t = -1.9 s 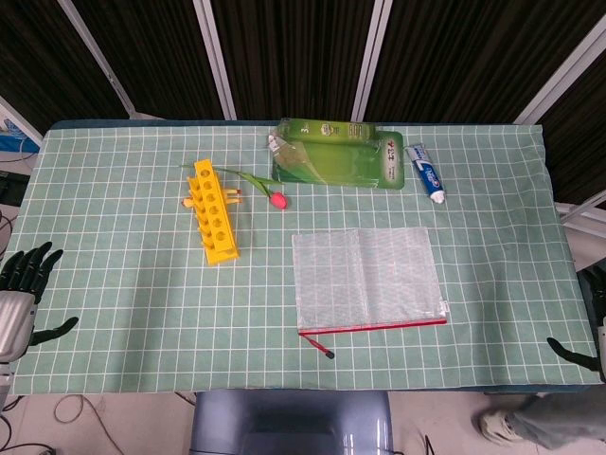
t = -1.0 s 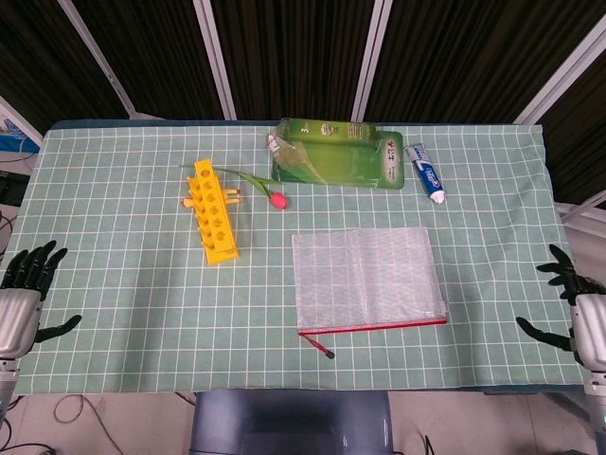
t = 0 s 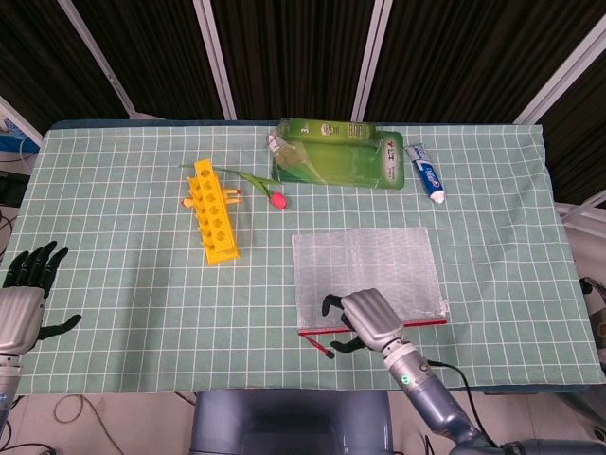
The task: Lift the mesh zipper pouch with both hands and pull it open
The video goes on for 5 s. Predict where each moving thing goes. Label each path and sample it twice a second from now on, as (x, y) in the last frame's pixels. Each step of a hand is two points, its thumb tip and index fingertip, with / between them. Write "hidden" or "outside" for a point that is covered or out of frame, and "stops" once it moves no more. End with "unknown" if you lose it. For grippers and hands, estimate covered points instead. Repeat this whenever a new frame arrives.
right robot hand: (332, 343)/(325, 314) (324, 351)/(319, 325) (318, 357)/(315, 334) (315, 355)/(314, 337) (316, 353)/(317, 337) (320, 350)/(321, 338) (323, 348)/(324, 339) (324, 347)/(325, 339) (325, 345)/(326, 339) (326, 340)/(325, 333) (327, 315)/(326, 308)

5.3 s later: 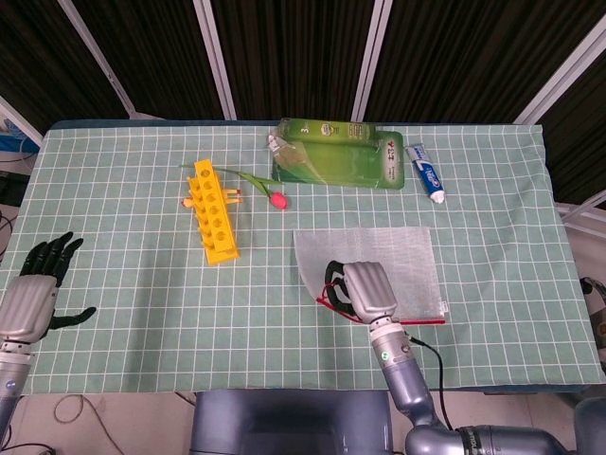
mesh zipper pouch: (371, 274) (372, 266) (369, 266) (369, 266) (371, 267) (372, 268) (374, 269) (374, 268) (373, 266) (372, 265) (367, 261)
left robot hand: (95, 309)/(82, 240) (166, 277)/(176, 211) (237, 260)/(259, 209) (279, 263)/(296, 237) (299, 269)/(311, 251) (310, 269)/(318, 257) (318, 268)/(322, 262) (320, 267)/(323, 262) (321, 262)/(324, 257) (325, 259)/(329, 253) (328, 251)/(330, 245)
right robot hand: (329, 288)/(328, 282) (324, 265)/(323, 259) (321, 263)/(319, 256) (322, 263)/(320, 257) (325, 263)/(323, 257) (331, 263)/(329, 257) (335, 264)/(333, 257) (337, 265)/(335, 259) (344, 269)/(343, 263) (355, 275)/(353, 269) (365, 276)/(364, 270)

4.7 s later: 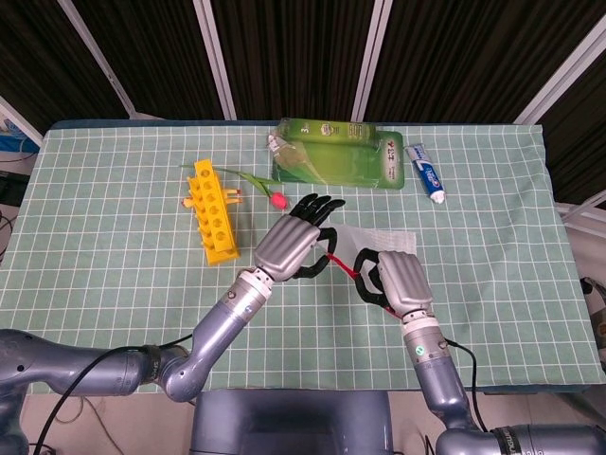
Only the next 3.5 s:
mesh zipper pouch: (371, 264) (365, 259) (353, 240) (351, 226) (351, 224) (349, 219) (357, 256) (348, 293)
left robot hand: (328, 258)/(330, 252) (328, 246)/(330, 240) (302, 224)/(305, 218) (276, 205)/(279, 199) (266, 197)/(269, 191) (259, 194)/(262, 188) (258, 218)/(266, 163) (208, 250)/(214, 184)
right robot hand: (358, 277)/(356, 271) (371, 275)/(369, 270) (406, 260)/(406, 255) (441, 247)/(441, 241) (464, 238)/(464, 232) (474, 235)/(475, 229) (462, 256)/(481, 218) (476, 275)/(506, 210)

